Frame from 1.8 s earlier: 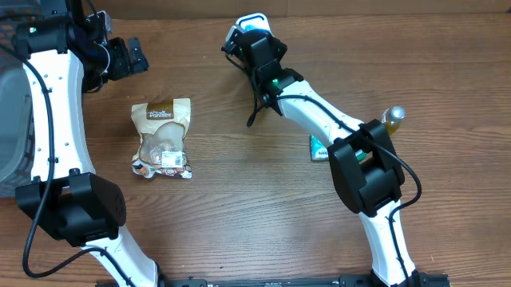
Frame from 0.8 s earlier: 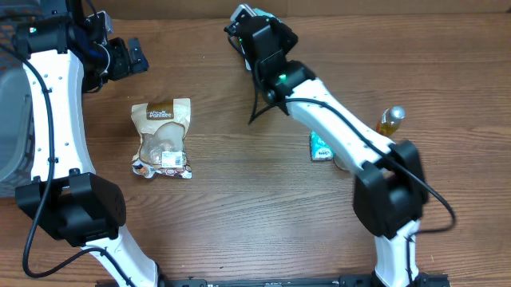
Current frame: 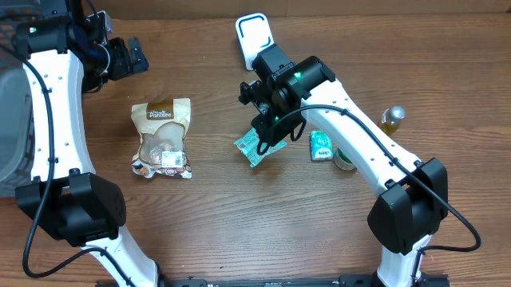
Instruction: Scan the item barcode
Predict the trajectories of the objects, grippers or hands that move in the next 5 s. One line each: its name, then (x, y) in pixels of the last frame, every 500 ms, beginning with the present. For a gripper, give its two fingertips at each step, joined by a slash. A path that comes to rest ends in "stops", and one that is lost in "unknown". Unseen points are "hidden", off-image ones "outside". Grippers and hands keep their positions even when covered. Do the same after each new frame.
teal wipes packet: (260, 144) (266, 161) (269, 164) (269, 164) (269, 164) (269, 164) (275, 163) (283, 161) stops
robot's left gripper: (109, 80)/(146, 65) (109, 80)/(146, 65) (109, 80)/(146, 65) (109, 80)/(146, 65) (109, 80)/(146, 65) (109, 80)/(146, 65) (109, 80)/(146, 65) (109, 80)/(146, 65) (109, 80)/(146, 65) (109, 83)/(147, 68) (138, 127)/(150, 122)
robot's right gripper: (264, 138)/(266, 137) (273, 150)/(277, 146) (263, 125)/(270, 123) (251, 146)/(258, 146) (275, 162)/(283, 161) (237, 149)/(244, 149) (229, 172)/(235, 171) (252, 174)/(260, 173) (235, 154)/(250, 152) (233, 148)/(250, 146) (232, 148)/(250, 146)

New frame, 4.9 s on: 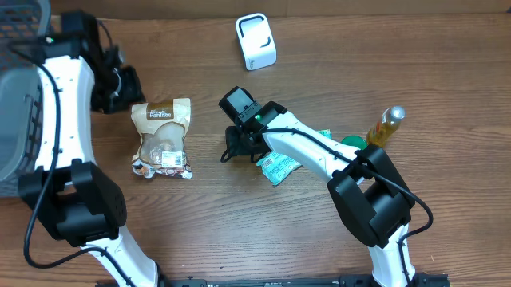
beige and brown snack pouch: (161, 138) (162, 138) (162, 137) (190, 134) (212, 144) (226, 150) (228, 154) (224, 169) (213, 173) (205, 175) (205, 175)
robot's left gripper: (133, 111)/(145, 106) (144, 148)/(153, 144) (146, 157)/(156, 153) (177, 150)/(184, 148) (209, 160)/(215, 159) (212, 156)/(212, 156) (206, 179)/(206, 179) (182, 160)/(182, 160) (166, 145)/(169, 144) (177, 161)/(179, 160) (179, 161)/(180, 161)
robot's right gripper: (232, 148)/(250, 146) (232, 149)/(252, 147) (231, 150)/(253, 147) (236, 146)/(258, 144) (243, 141)/(264, 139) (247, 125)/(247, 125) (238, 126)/(238, 126) (241, 127)/(242, 127) (235, 142)/(250, 140) (230, 168)/(250, 167) (230, 174)/(253, 174)

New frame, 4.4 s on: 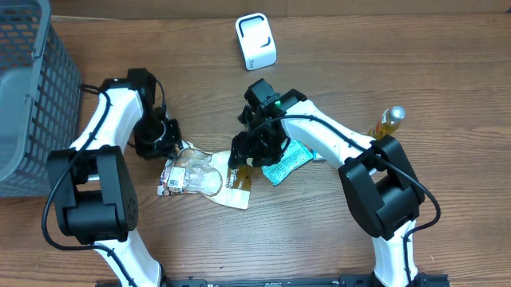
beige and brown snack pouch: (205, 175) (205, 175) (204, 175) (203, 174) (200, 172) (198, 169) (208, 161) (216, 154) (224, 149) (246, 93) (250, 26)
robot's left gripper: (174, 158)/(176, 157) (179, 161)/(180, 161) (179, 160)/(180, 160) (182, 160)/(183, 159) (181, 159)/(182, 158) (176, 156)/(184, 153) (144, 111)/(156, 105) (112, 117)/(149, 102) stops
robot's right gripper: (232, 166)/(252, 165) (230, 175)/(252, 174) (225, 167)/(247, 169) (206, 165)/(225, 168) (200, 158)/(214, 160) (204, 159)/(209, 160) (213, 150)/(213, 150) (225, 142)/(225, 142) (230, 142)/(230, 142) (255, 80)/(255, 80) (259, 20)/(259, 20)

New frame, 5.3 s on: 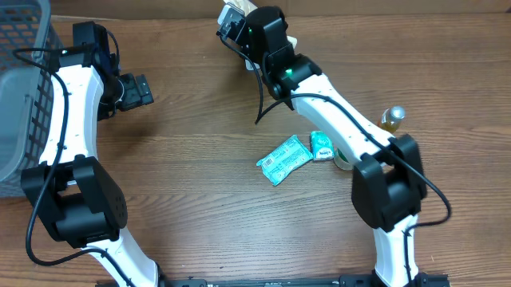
beige and brown snack pouch: (257, 28) (256, 31) (255, 34) (252, 33) (252, 51) (255, 112) (258, 155) stops
robot's right gripper: (253, 21)/(253, 21) (254, 27)/(254, 27) (252, 40)/(252, 40) (247, 39)/(247, 39) (252, 45)/(252, 45) (256, 126)/(261, 125) (271, 121)/(305, 112) (274, 119)/(310, 110) stops

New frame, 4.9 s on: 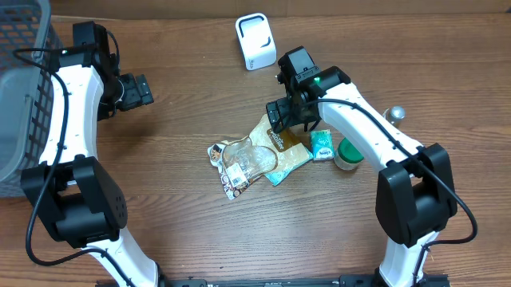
robot's right gripper: (275, 122)/(309, 112) (273, 82)/(312, 72) (355, 46)/(411, 40) (455, 109)/outside (433, 184)/(499, 173) (443, 258)/(506, 247) (428, 258)/(486, 247) (413, 200)/(468, 187) (387, 164)/(439, 149) (383, 161)/(434, 147) (355, 163)/(396, 155)

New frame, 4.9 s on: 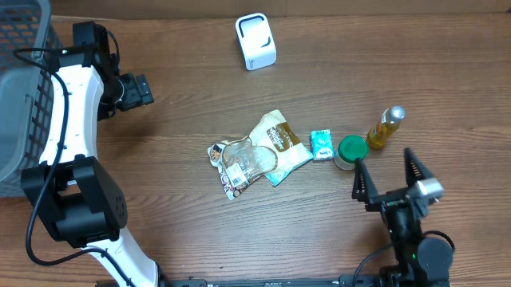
robot's left gripper: (109, 116)/(146, 102) (109, 116)/(146, 102) (109, 117)/(146, 102) (109, 116)/(146, 102) (109, 117)/(146, 102) (103, 109)/(142, 94) (52, 96)/(105, 76) (40, 104)/(97, 82) (84, 164)/(131, 145) (94, 161)/(140, 145) (72, 149)/(128, 143)
robot's right gripper: (361, 159)/(403, 150) (352, 166)/(395, 157) stops

